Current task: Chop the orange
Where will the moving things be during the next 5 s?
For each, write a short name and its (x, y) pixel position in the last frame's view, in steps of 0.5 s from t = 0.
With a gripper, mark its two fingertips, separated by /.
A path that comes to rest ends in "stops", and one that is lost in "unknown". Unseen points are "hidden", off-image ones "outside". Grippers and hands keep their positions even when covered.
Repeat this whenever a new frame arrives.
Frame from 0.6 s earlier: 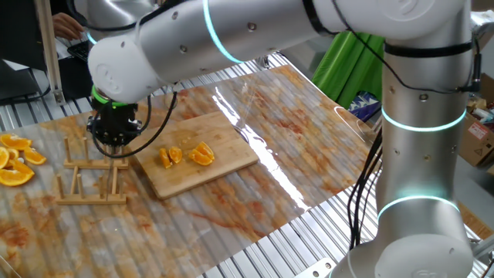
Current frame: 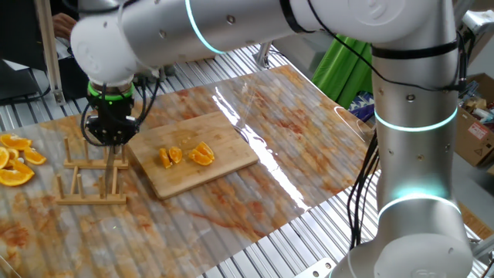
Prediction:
steel knife: (110, 155) (111, 161) (112, 166) (112, 170) (113, 170) (112, 171) (112, 169) (110, 169) (111, 172) (108, 177) (107, 177)
gripper: (115, 150)/(115, 150) (115, 153)/(116, 153) (117, 160)/(118, 160) (115, 162)/(116, 162) (116, 161)/(116, 161) (115, 161)/(116, 161) (112, 160)/(119, 161) (112, 160)/(119, 160) (112, 164)/(119, 164) (110, 166)/(118, 167) (109, 168)/(116, 169)

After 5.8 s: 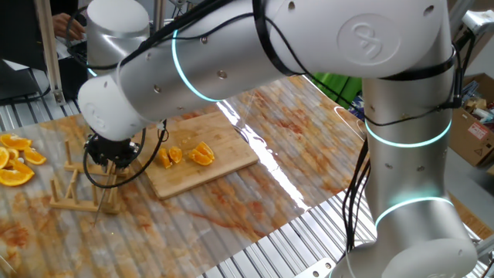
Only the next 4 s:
gripper: (108, 167)/(116, 169) (106, 167)/(114, 168) (110, 167)/(110, 167) (106, 166)/(116, 168) (104, 164)/(120, 167) (107, 159)/(123, 161) (113, 147)/(122, 148) (115, 132)/(123, 132) (133, 119)/(133, 119)

